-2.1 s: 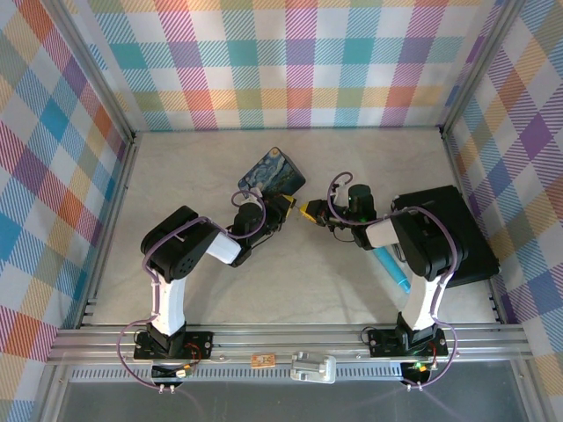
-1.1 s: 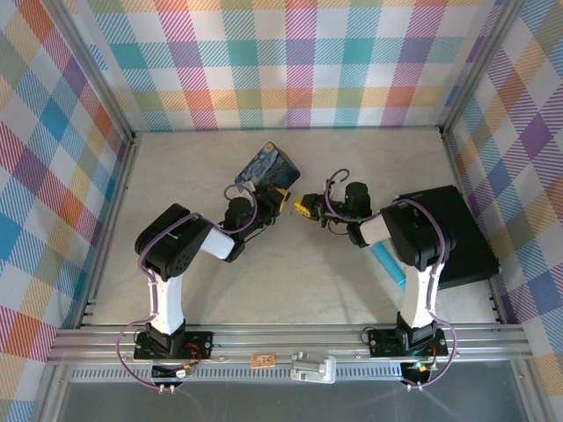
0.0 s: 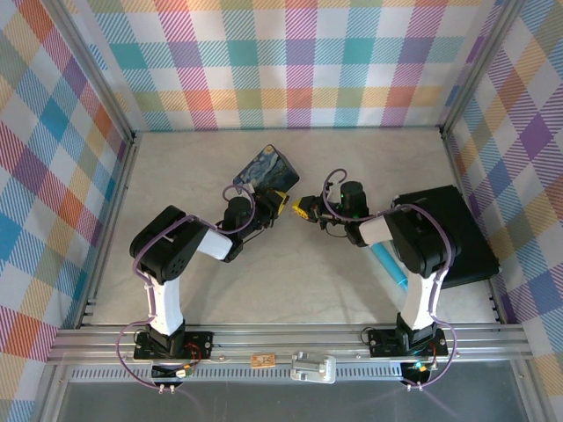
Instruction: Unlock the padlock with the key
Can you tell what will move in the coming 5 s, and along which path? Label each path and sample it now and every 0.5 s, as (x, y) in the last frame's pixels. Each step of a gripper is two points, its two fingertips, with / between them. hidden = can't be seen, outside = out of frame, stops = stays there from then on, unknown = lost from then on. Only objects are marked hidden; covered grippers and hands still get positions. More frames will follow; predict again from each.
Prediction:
blue Starry Night tin box: (266, 175) (269, 177) (270, 177) (272, 174) (283, 181) (290, 192) (289, 199) stops
small black padlock: (285, 200) (288, 201) (289, 201) (289, 194) (297, 204) (300, 220) (294, 227) (290, 225) hidden hidden hidden
small silver keys on ring: (292, 207) (294, 207) (294, 207) (296, 200) (303, 214) (305, 232) (301, 238) (296, 236) hidden hidden hidden
robot's left gripper: (286, 199)/(287, 197) (289, 202)/(290, 200) (290, 202)/(291, 200) (292, 193)/(293, 192) (295, 200)/(296, 199) (301, 224)/(302, 223) (291, 230)/(293, 230) (273, 222)/(286, 217) (240, 218)/(253, 208) (244, 219)/(256, 208) (248, 220)/(259, 210)
robot's right gripper: (293, 205)/(293, 205) (295, 204)/(295, 204) (295, 204)/(295, 204) (296, 197)/(296, 197) (300, 200)/(299, 205) (312, 200)/(321, 206) (318, 217)/(330, 220) (300, 224)/(316, 221) (287, 238)/(301, 231) (288, 235)/(297, 230) (293, 231)/(295, 229)

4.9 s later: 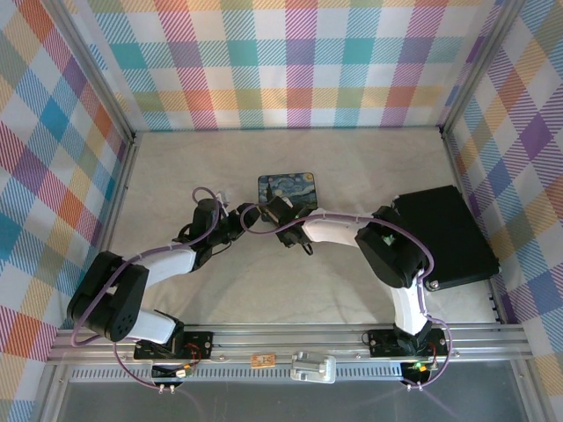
robot's left gripper: (247, 221)/(258, 210) (249, 222)/(259, 212) (257, 223)/(265, 217) (272, 226)/(279, 219) (270, 219)/(276, 210) (264, 219)/(269, 210) (262, 226)/(267, 216) (262, 224)/(267, 215) (262, 222)/(267, 213) (260, 225)/(264, 216) (256, 223)/(259, 213)
robot's right gripper: (292, 231)/(297, 229) (289, 232)/(291, 231) (280, 233)/(283, 233) (279, 233)/(281, 233) (278, 232)/(280, 232) (286, 231)/(291, 230) (288, 218)/(301, 215) (288, 236)/(306, 235) (279, 232)/(298, 235) (288, 227)/(298, 229) (291, 225)/(295, 225)

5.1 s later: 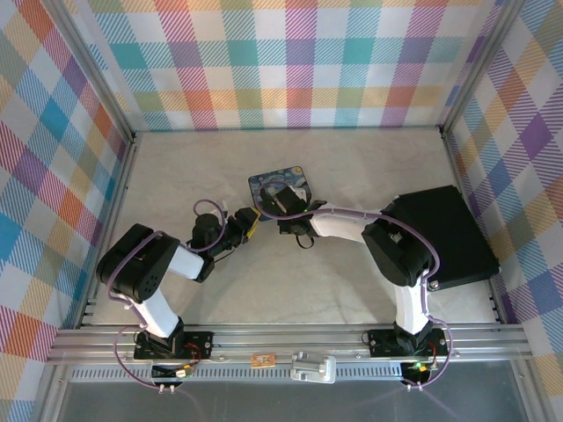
robot's left gripper: (255, 221)/(258, 212) (249, 221)/(254, 212) (234, 218)/(245, 208) (228, 223)/(241, 213) (225, 221)/(237, 211) (229, 222)/(241, 212) (235, 222)/(247, 212) (227, 216)/(240, 206) (245, 209)/(258, 207) (265, 213)/(275, 213) (264, 209)/(276, 210)
robot's right gripper: (288, 222)/(292, 222) (283, 215)/(298, 213) (290, 219)/(303, 218) (292, 222)/(304, 221) (294, 218)/(301, 218) (291, 223)/(297, 222) (283, 224)/(287, 223) (290, 244)/(296, 243) (299, 218)/(323, 216) (336, 202)/(361, 207) (352, 202)/(378, 210)

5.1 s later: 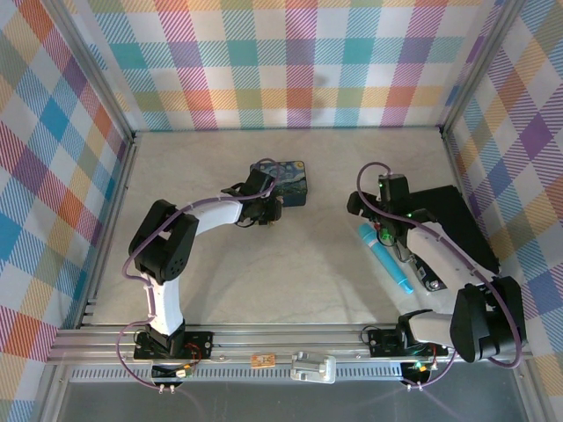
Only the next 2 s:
small black padlock: (268, 218) (266, 226) (265, 234) stops
robot's left gripper: (263, 210)/(276, 211) (261, 230)/(275, 232) (208, 201)/(232, 196) (166, 213)/(190, 205) (171, 217)/(197, 212)
robot's right gripper: (355, 201)/(381, 209) (374, 194)/(402, 201) (375, 194)/(404, 197) (377, 199)/(407, 201) (375, 199)/(404, 200)

